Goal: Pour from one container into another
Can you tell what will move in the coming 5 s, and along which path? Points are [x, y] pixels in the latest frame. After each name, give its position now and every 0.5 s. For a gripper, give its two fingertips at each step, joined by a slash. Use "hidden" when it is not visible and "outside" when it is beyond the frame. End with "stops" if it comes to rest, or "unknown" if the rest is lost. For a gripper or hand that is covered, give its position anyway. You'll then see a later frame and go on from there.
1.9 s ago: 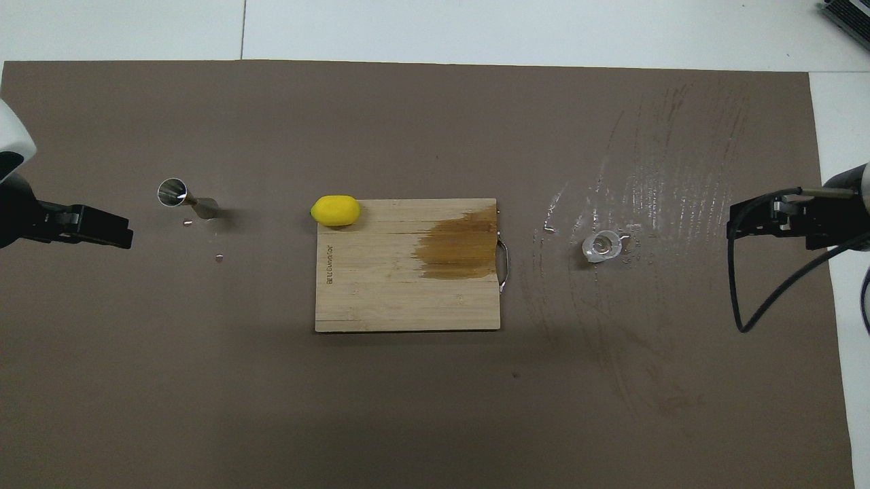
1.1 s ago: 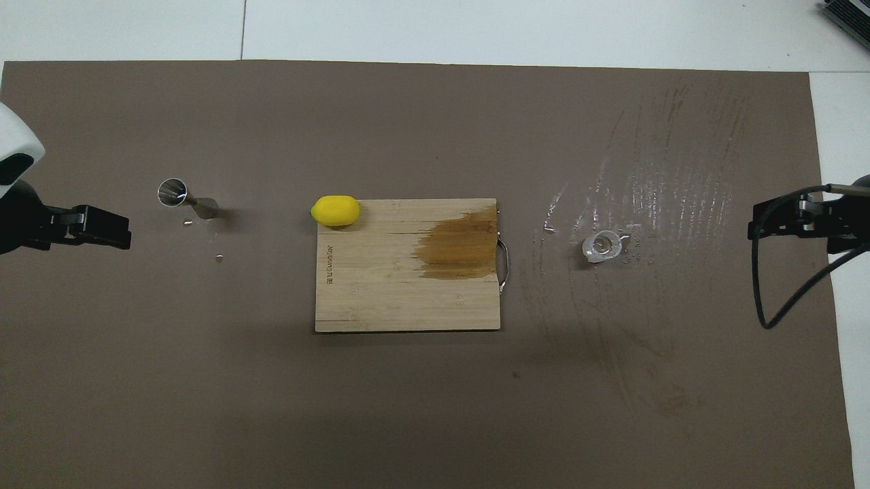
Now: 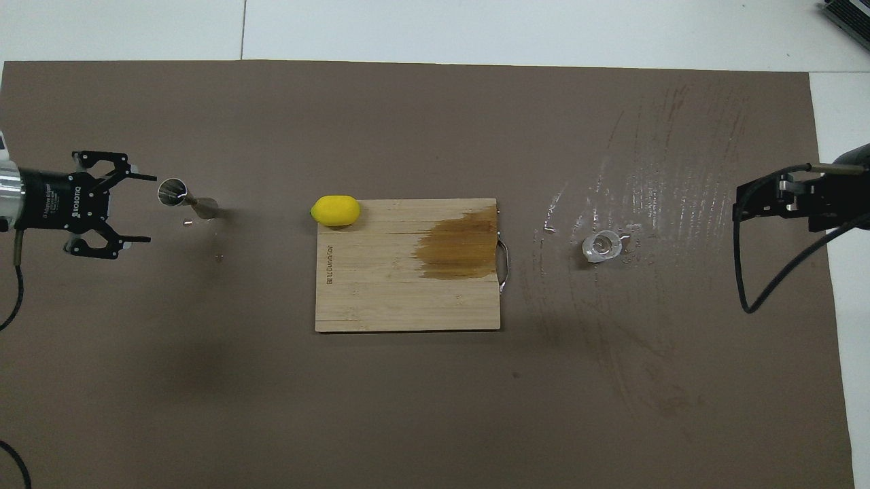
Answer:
steel jigger: [188, 200] [188, 200] [188, 200] [188, 200] [188, 200] [188, 199] [197, 193] [244, 171] [338, 162] [433, 199] [460, 220]
robot's left gripper: [153, 181]/[149, 236] [140, 176]/[167, 217] [150, 178]/[178, 214] [162, 174]/[190, 209] [167, 177]/[192, 209] [172, 181]/[190, 204] [178, 180]/[194, 201] [229, 150]/[243, 174] [331, 141]/[346, 166] [435, 187]/[452, 210] [456, 204]/[472, 227]
robot's right gripper: [811, 222]/[739, 213] [810, 227]/[736, 218] [805, 225]/[731, 219] [802, 224]/[728, 218] [802, 224]/[727, 218] [802, 224]/[727, 218] [804, 224]/[729, 218] [807, 224]/[731, 218] [807, 226]/[732, 212] [766, 223]/[709, 181] [707, 224]/[675, 172]

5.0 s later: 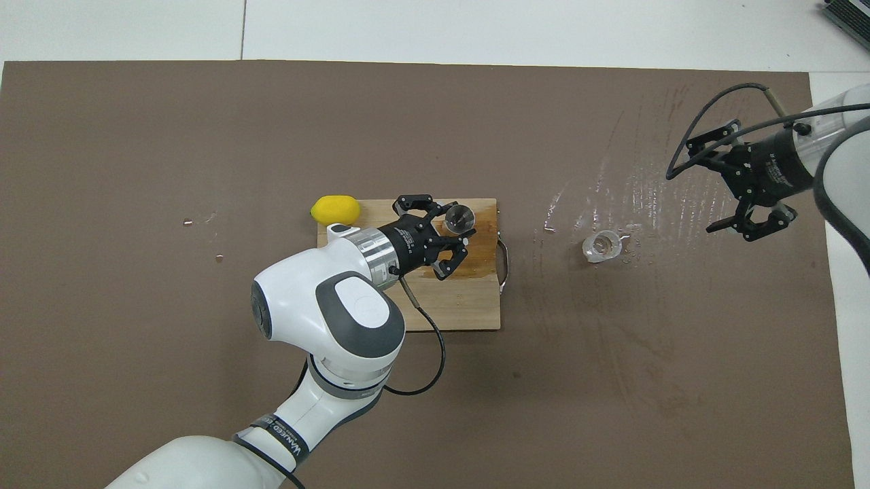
small clear cup: [601, 246] [601, 246] [601, 246] [601, 246] [601, 246] [603, 248] [613, 232] [570, 221] [525, 205] [499, 203] [484, 215]
robot's left gripper: [456, 204]/[472, 227] [462, 208]/[478, 232] [467, 214]/[482, 238] [454, 203]/[483, 247] [417, 156]/[451, 209] [291, 87]/[323, 146] [224, 62]/[233, 126] [180, 109]/[152, 164] [158, 183]/[94, 206] [114, 243]/[37, 244] [106, 252]/[28, 254]
robot's right gripper: [709, 224]/[676, 172] [669, 244]/[651, 194] [638, 266]/[626, 221] [623, 275]/[611, 231] [609, 277]/[597, 234] [601, 268]/[594, 238] [610, 246]/[606, 221] [566, 236]/[562, 209] [530, 223]/[528, 195] [511, 216]/[507, 187] [502, 223]/[493, 195]

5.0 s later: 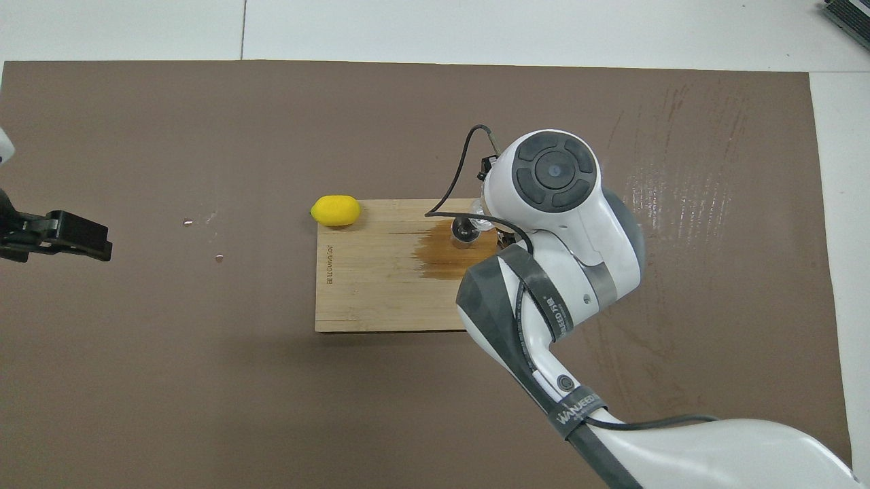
small clear cup: [483, 216] hidden hidden [470, 225] [473, 223] [485, 211] [517, 203] [564, 213] [608, 234] [620, 254] [622, 260]
robot's left gripper: [106, 252]/[28, 254] [110, 252]/[33, 254] [108, 252]/[31, 255] [108, 252]/[31, 255] [108, 252]/[31, 255] [108, 252]/[31, 255] [108, 252]/[31, 254] [110, 224]/[33, 226] stops
robot's right gripper: [503, 223]/[494, 195] [501, 224]/[489, 197] [504, 220]/[490, 194] [492, 227]/[481, 200] [494, 228]/[485, 200] [499, 225]/[493, 196] [518, 221]/[515, 193] [560, 228]/[561, 202] [607, 248]/[607, 223] [617, 268]/[616, 244] [633, 282]/[631, 237]

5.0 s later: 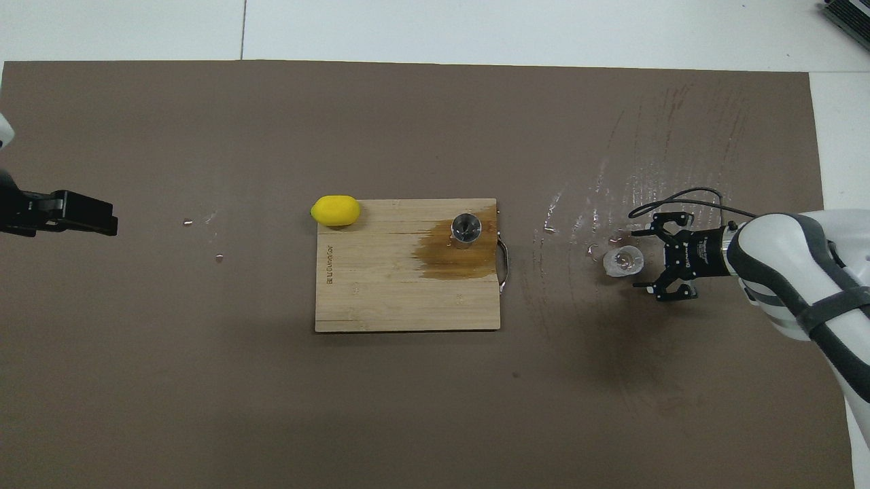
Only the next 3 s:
robot's right gripper: [636, 282]/[635, 235] [666, 276]/[661, 228] [682, 272]/[651, 233] [738, 266]/[684, 250] [782, 239]/[711, 230] [808, 234]/[731, 226] [808, 237]/[731, 229]

